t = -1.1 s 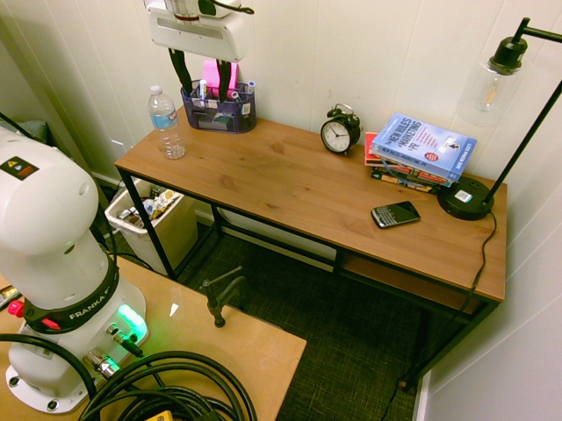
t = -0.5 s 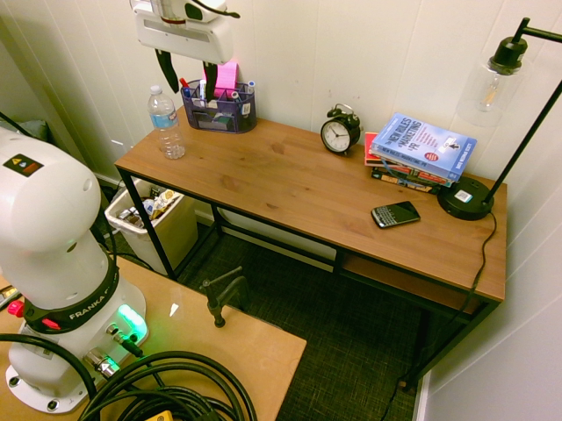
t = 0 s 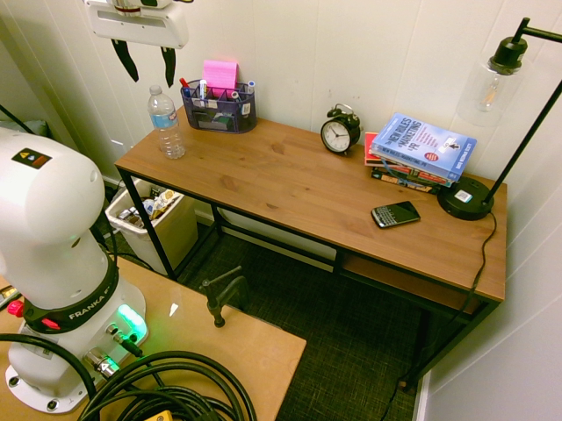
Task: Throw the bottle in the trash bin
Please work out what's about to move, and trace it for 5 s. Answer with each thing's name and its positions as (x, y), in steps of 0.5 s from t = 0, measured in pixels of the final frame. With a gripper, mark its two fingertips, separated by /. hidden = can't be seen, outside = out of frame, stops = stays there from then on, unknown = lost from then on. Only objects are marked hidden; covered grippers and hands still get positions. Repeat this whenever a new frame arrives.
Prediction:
clear plastic water bottle: (166, 124) (166, 124) (166, 124) (166, 124) (168, 124) (164, 115) (146, 90) (122, 77) (113, 93) (104, 110) (107, 136)
robot gripper: (136, 82)/(169, 88) (133, 99)/(165, 103) (142, 114)/(173, 117) (147, 115)/(178, 116) (151, 113)/(173, 116) (149, 104)/(168, 107) (130, 77)/(150, 81) (106, 62)/(127, 68) (99, 79)/(120, 85) (93, 95)/(113, 102) (90, 100)/(112, 107)

